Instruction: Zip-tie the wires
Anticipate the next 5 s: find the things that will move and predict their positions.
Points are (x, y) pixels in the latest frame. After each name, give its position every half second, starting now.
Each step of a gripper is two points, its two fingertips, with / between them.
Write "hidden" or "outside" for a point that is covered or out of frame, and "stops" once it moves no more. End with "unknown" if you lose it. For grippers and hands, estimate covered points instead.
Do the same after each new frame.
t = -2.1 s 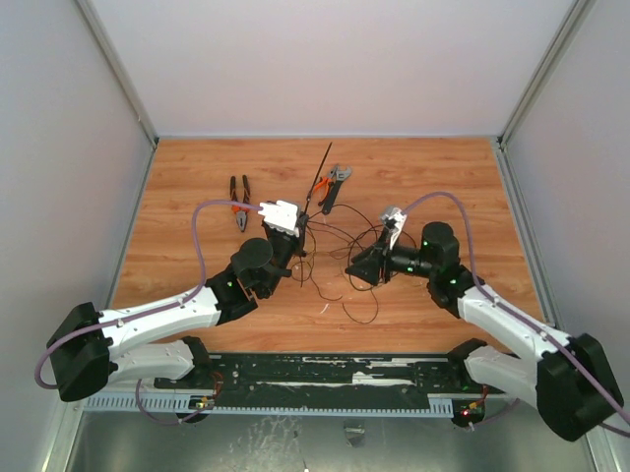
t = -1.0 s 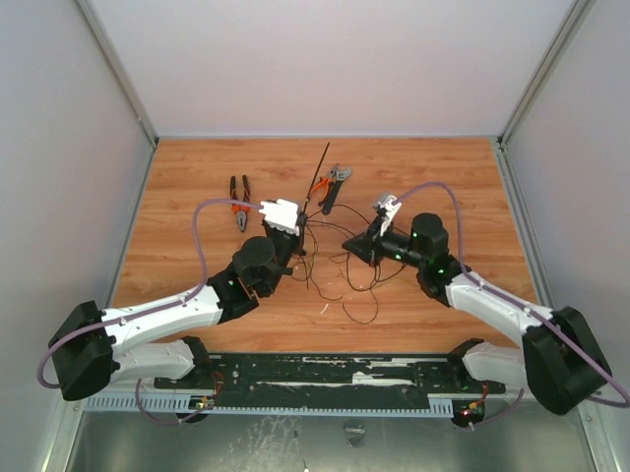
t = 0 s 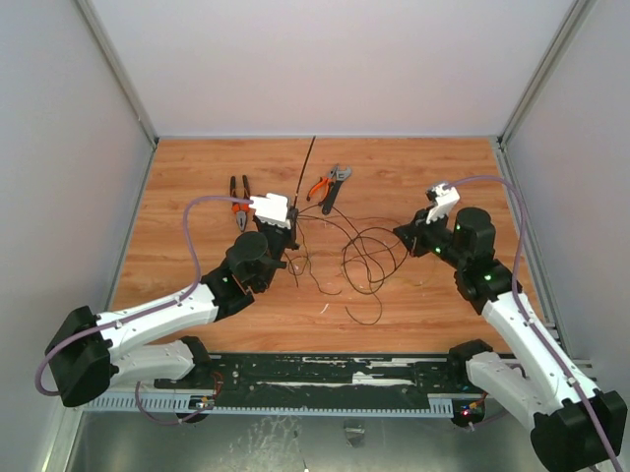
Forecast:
right gripper: (393, 231)/(395, 229) (402, 234)/(404, 232) (410, 236)/(412, 234) (391, 236)/(402, 228) (358, 245)/(368, 236) (325, 254)/(334, 243) (308, 249)/(317, 238) (302, 251)/(310, 239) (297, 252)/(305, 241) (297, 247)/(302, 242) (308, 248)/(311, 245)

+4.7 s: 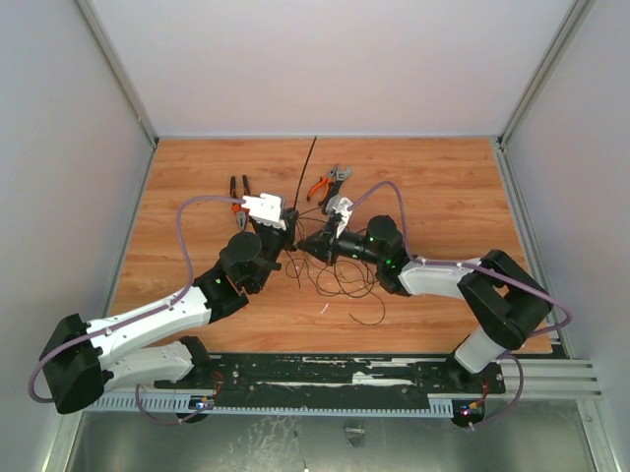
bundle of thin wires: (342, 263) (343, 263) (343, 262) (343, 259) (345, 258) (349, 257) (350, 257) (351, 256) (351, 256) stops
right gripper: (297, 245)/(300, 242) (316, 250)/(319, 247) (339, 249)/(342, 246) (359, 248)/(362, 245) (378, 246)/(381, 243) (395, 244)/(398, 240) (403, 243)/(406, 239) (405, 242)/(408, 238) (411, 239)/(415, 235) (419, 229)/(423, 227) (417, 227)/(421, 225)

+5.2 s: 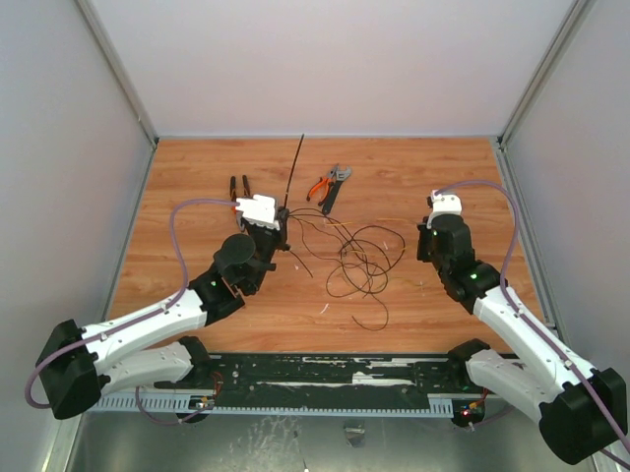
black zip tie: (291, 174) (289, 173) (294, 174) (304, 179) (314, 185) (315, 184) (314, 182) (315, 177) (318, 179) (314, 181) (311, 182)
left gripper: (282, 208)/(287, 210) (281, 207)/(285, 208) (285, 208)/(290, 210) (292, 212)/(297, 215) (300, 216)/(304, 219) (303, 216)/(307, 219) (305, 214)/(309, 217) (309, 216)/(313, 219) (311, 217)/(316, 220) (305, 217)/(320, 226) (285, 206)/(301, 214)
right gripper: (417, 227)/(421, 225) (393, 246)/(399, 225) (364, 222)/(389, 200) (323, 210)/(345, 199) (306, 203)/(322, 196) (302, 201)/(313, 196) (300, 201)/(304, 198) (303, 198)/(306, 195) (306, 200)/(309, 197) (303, 202)/(306, 199) (300, 204)/(303, 201)

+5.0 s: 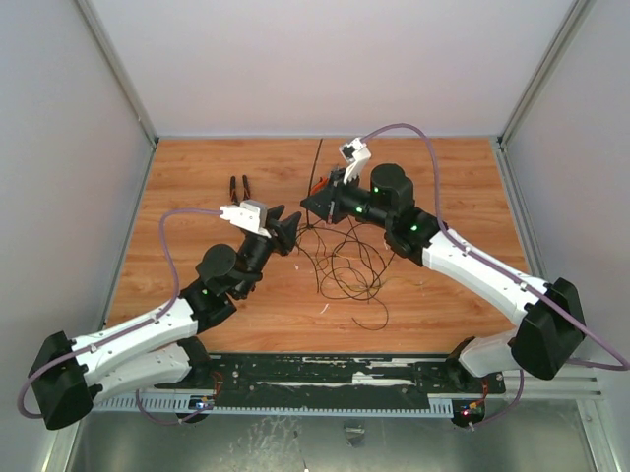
left gripper: (283, 206)/(300, 213) (294, 210)/(311, 220) (301, 212)/(313, 220) (297, 210)/(309, 218) (299, 212)/(310, 219) (306, 217)/(314, 224) (307, 221)/(312, 225) (307, 222)/(310, 225) (310, 220)/(313, 223) (313, 219)/(316, 222) (315, 220)/(318, 223)

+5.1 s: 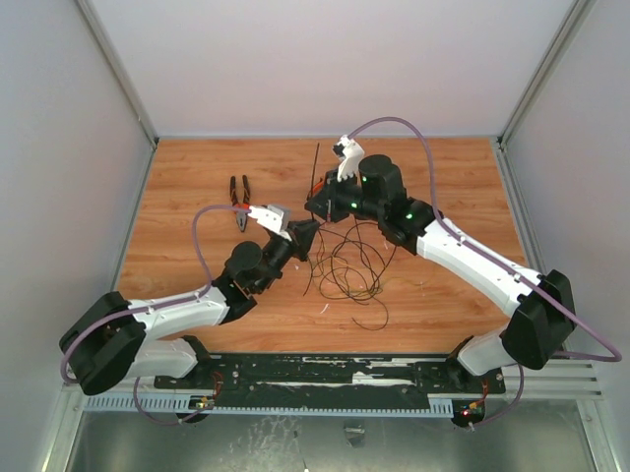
bundle of thin wires: (349, 265) (350, 265) (351, 264) (355, 259) (358, 255) (356, 255) (352, 253) stops
black zip tie: (313, 185) (314, 184) (307, 203) (320, 187) (334, 168) (317, 184) (314, 187) stops
left gripper: (316, 220)/(319, 224) (318, 220)/(321, 224) (312, 234)/(315, 238) (326, 218)/(329, 221) (340, 200)/(344, 202) (322, 204)/(334, 213) (254, 212)/(272, 211) (229, 217)/(249, 215) (256, 206)/(274, 210) (286, 207)/(299, 217) (317, 220)/(325, 233)
right gripper: (304, 206)/(307, 204) (305, 205)/(308, 202) (337, 187)/(356, 177) (365, 195)/(390, 181) (393, 204)/(423, 187) (395, 206)/(424, 187) (418, 238)/(439, 211) (427, 245)/(445, 217) (426, 239)/(444, 210) (428, 236)/(445, 206) (430, 235)/(449, 206)

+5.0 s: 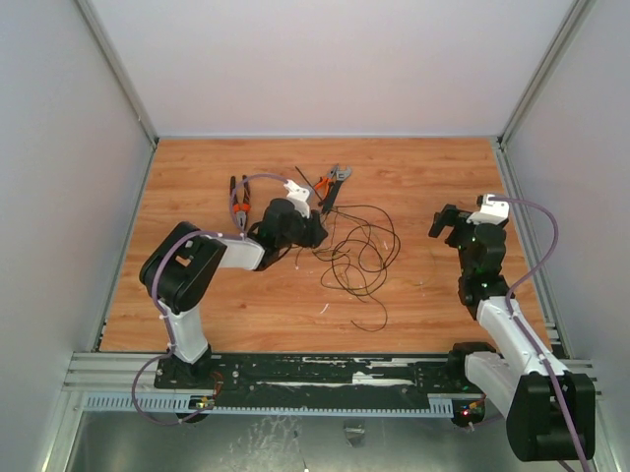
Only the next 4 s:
bundle of thin wires: (350, 253) (351, 260) (349, 266) stops
black zip tie: (312, 187) (308, 205) (297, 220) (290, 225) stops
left gripper: (319, 220)/(326, 234) (318, 250)/(323, 256) (313, 262)/(320, 273) (287, 245)/(306, 257) (217, 216)/(239, 215) (192, 219)/(217, 214) (170, 253)/(220, 236) (165, 245)/(215, 228) (165, 243)/(216, 227)
right gripper: (430, 235)/(449, 206) (431, 235)/(450, 206) (431, 235)/(449, 206) (430, 238)/(448, 210) (426, 253)/(440, 226) (425, 258)/(435, 235) (426, 251)/(436, 227) stops

